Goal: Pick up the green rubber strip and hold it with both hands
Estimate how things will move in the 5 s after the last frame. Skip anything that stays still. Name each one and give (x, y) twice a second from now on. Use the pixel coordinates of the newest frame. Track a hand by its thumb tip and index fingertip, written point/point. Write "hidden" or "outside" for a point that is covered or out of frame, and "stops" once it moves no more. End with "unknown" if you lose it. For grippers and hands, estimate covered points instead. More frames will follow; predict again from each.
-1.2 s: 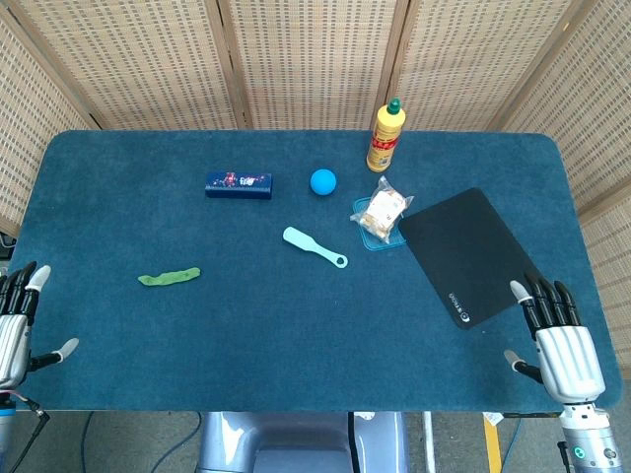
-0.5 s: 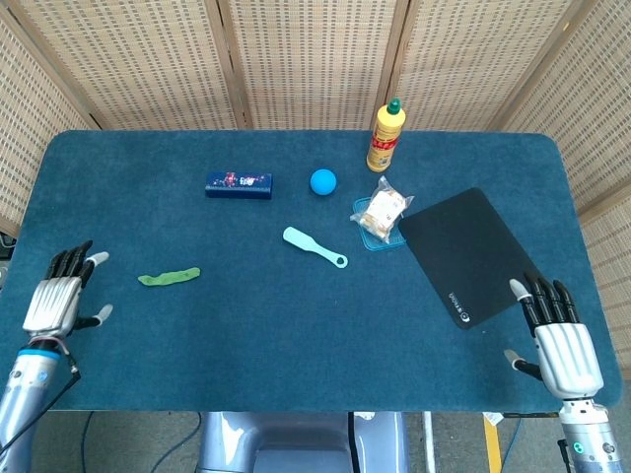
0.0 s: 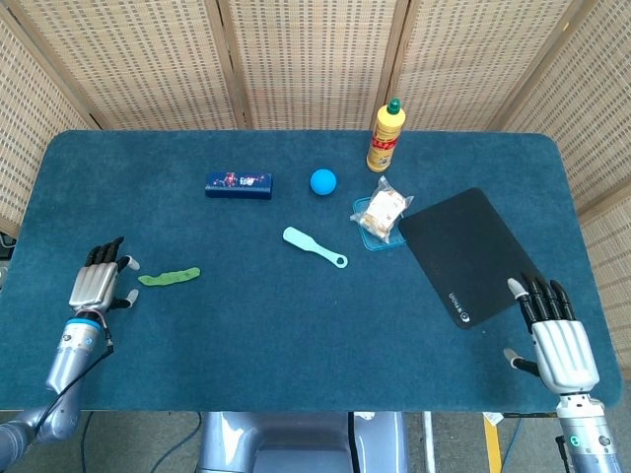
green rubber strip: (170, 278) (170, 278) (170, 278) (171, 278) (169, 275) (174, 270) (219, 267) (292, 271) (319, 274) stops
left robot hand: (136, 292)/(137, 267) (146, 289)/(147, 269) (147, 287)/(147, 272) (150, 286)/(149, 276) (147, 281)/(146, 273) (154, 272)/(153, 264) (205, 266)/(205, 257) (279, 271)/(280, 262) (311, 274)/(311, 265) (315, 273)/(314, 264) (316, 273)/(315, 265)
right robot hand: (506, 351)/(510, 281) (506, 351)/(510, 281) (508, 349)/(513, 279) (508, 349)/(513, 279) (508, 350)/(513, 279) (504, 351)/(509, 280) (475, 349)/(473, 282) (424, 334)/(413, 278) (378, 316)/(368, 271) (342, 314)/(336, 275) (331, 305)/(332, 272)

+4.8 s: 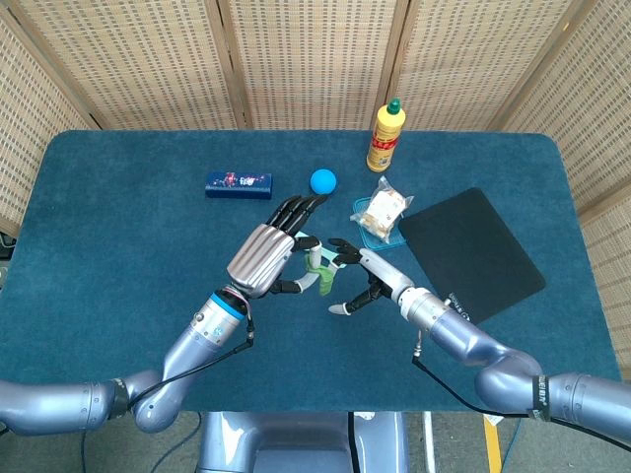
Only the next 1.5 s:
left robot hand: (317, 274)/(315, 265) (315, 273)/(314, 265) (312, 273)/(311, 264) (303, 268)/(301, 260)
right robot hand: (330, 309)/(331, 271) (332, 299)/(335, 276) (335, 293)/(347, 287) (342, 290)/(359, 288)

